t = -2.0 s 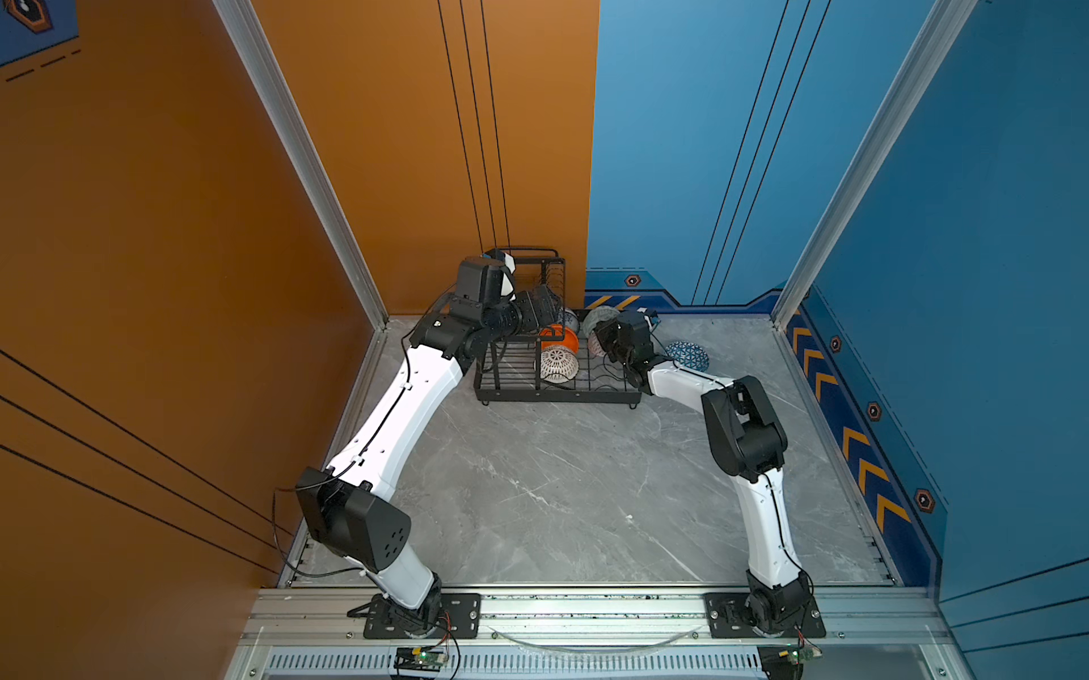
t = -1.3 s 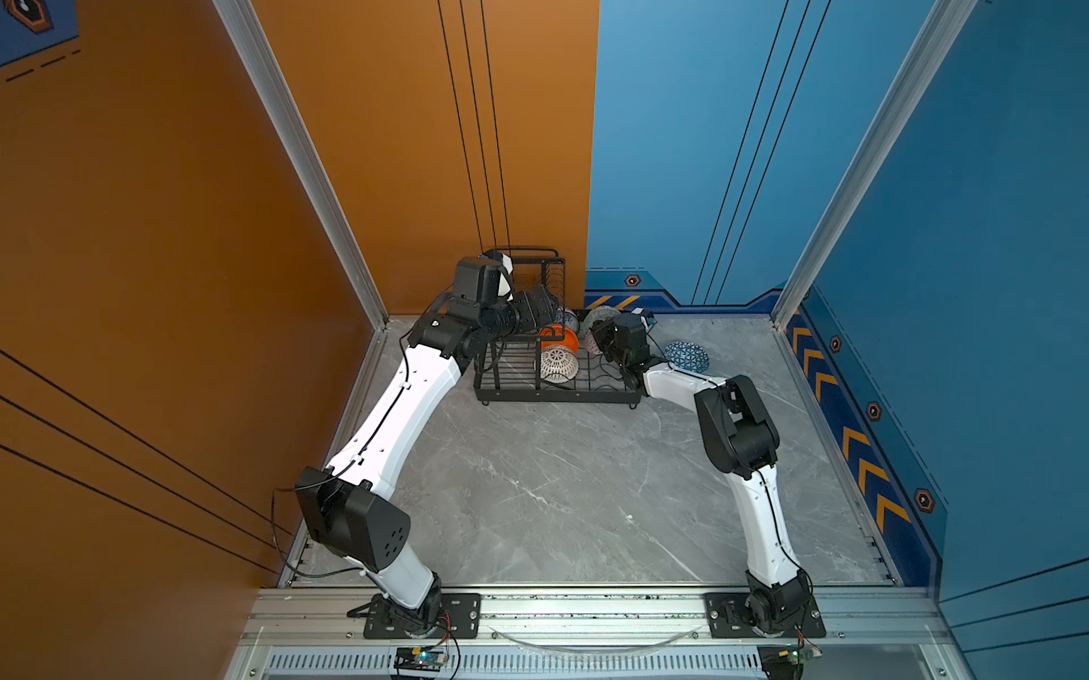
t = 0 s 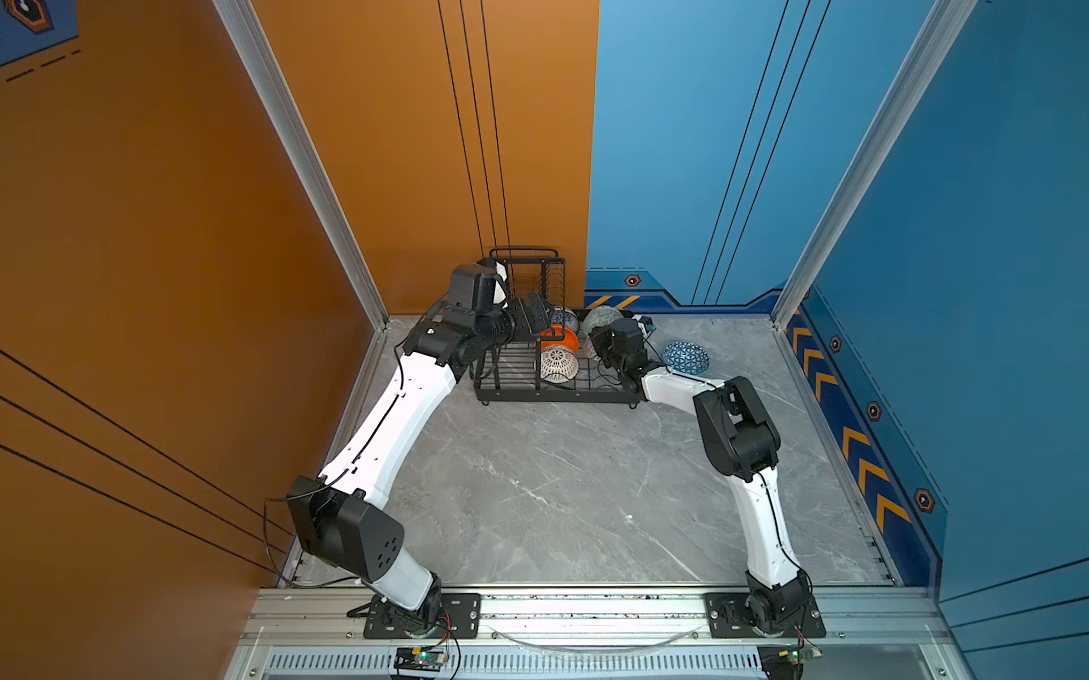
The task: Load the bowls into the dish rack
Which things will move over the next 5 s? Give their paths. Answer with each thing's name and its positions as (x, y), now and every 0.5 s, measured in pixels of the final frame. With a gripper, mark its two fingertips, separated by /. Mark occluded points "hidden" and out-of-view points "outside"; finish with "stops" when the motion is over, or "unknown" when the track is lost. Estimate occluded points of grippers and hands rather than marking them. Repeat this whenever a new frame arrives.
blue patterned bowl: (686, 359) (686, 359) (686, 359) (686, 359) (686, 359) (686, 359) (686, 359) (685, 359) (682, 362) (670, 385) (657, 418)
robot's left gripper: (515, 324)/(552, 309) (515, 323)/(552, 307) (517, 322)/(554, 306) (519, 317)/(556, 301) (556, 301)/(598, 295) (618, 330)/(660, 339) (620, 338)/(662, 347) (615, 350)/(656, 360) (609, 347)/(650, 355) (607, 354)/(648, 361) (602, 368)/(643, 375)
robot's right gripper: (594, 330)/(595, 331) (595, 332)/(598, 337) (598, 328)/(603, 340) (598, 311)/(610, 334) (626, 277)/(644, 307) (695, 309)/(720, 340) (683, 360)/(710, 384) (686, 372)/(702, 386) (696, 380)/(700, 383) (701, 397)/(703, 398) (686, 440)/(688, 441)

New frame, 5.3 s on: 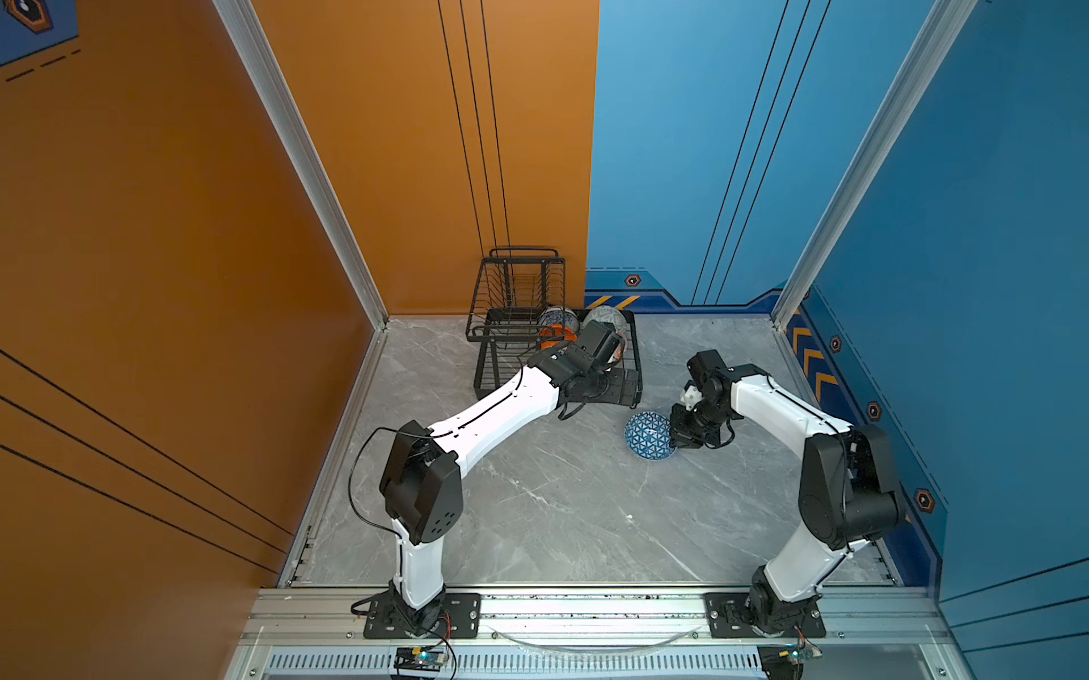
blue patterned bowl: (650, 435) (638, 433) (640, 433) (640, 432) (640, 432) (642, 435) (640, 383) (637, 338) (634, 316) stops
robot's left gripper: (594, 384)/(636, 390) (578, 414)/(620, 419) (584, 435)/(624, 432) (598, 436)/(626, 433) (612, 439)/(623, 437) (617, 439)/(619, 439) (617, 398)/(619, 397) (602, 337)/(605, 337) (605, 314)/(608, 314) stops
robot's right gripper: (671, 445)/(673, 446) (659, 441)/(661, 442) (649, 434)/(666, 439) (651, 406)/(689, 420) (669, 391)/(706, 412) (675, 373)/(707, 401) (681, 321)/(706, 356) (668, 271)/(684, 314) (641, 278)/(651, 311) (633, 290)/(637, 307) (624, 295)/(625, 299)

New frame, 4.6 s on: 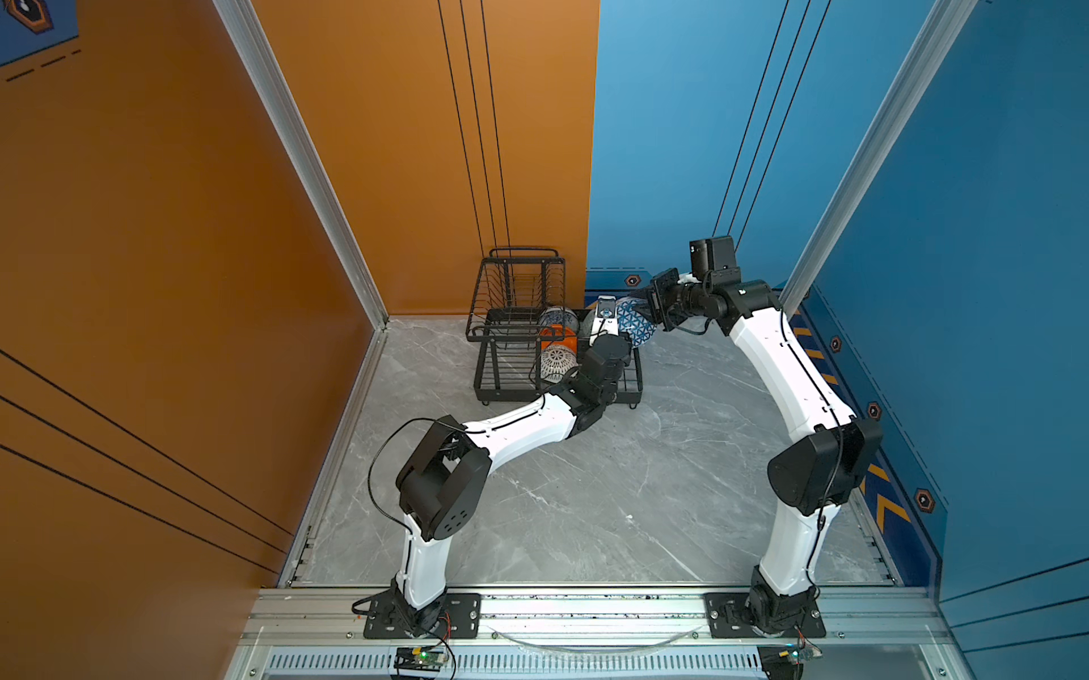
blue patterned bowl: (631, 321) (626, 318) (626, 316) (626, 312) (624, 323) (617, 337) (613, 348) (607, 352) (603, 359) stops
robot's left gripper: (606, 320)/(608, 320) (600, 319)/(603, 319) (599, 313)/(604, 313) (586, 306)/(612, 307) (549, 301)/(596, 300) (513, 303)/(559, 298) (503, 314)/(547, 305) (497, 317)/(540, 308) stops
robot's right gripper: (631, 294)/(634, 306) (623, 295)/(624, 299) (622, 295)/(622, 297) (622, 287)/(622, 289) (620, 304)/(620, 305) (618, 313)/(619, 314) (611, 329)/(611, 330) (604, 328)/(604, 329) (597, 344)/(597, 345) stops

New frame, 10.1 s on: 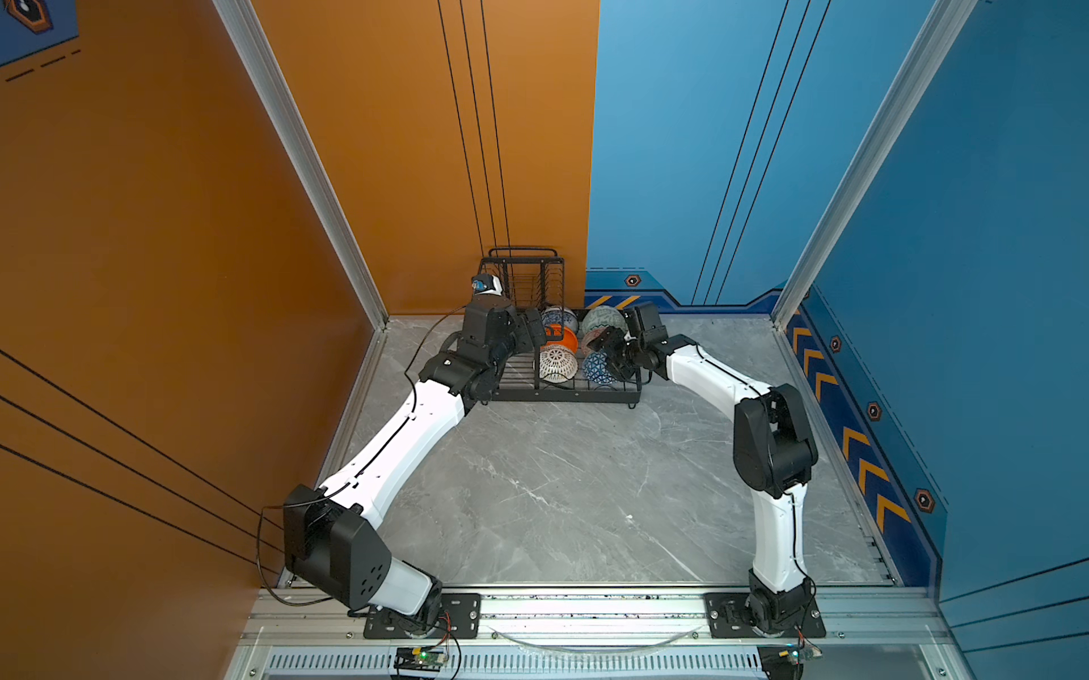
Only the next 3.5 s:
robot's left gripper: (497, 326)/(539, 315) (436, 326)/(481, 312) (384, 408)/(427, 393) (390, 430)/(432, 415) (403, 416)/(444, 406) (407, 410)/(448, 401) (420, 415)/(460, 410) (419, 410)/(460, 405)
robot's right gripper: (589, 344)/(605, 365) (607, 316)/(634, 341) (698, 339)/(733, 361) (717, 404)/(757, 420) (731, 419)/(774, 433) (703, 411)/(743, 415) stops

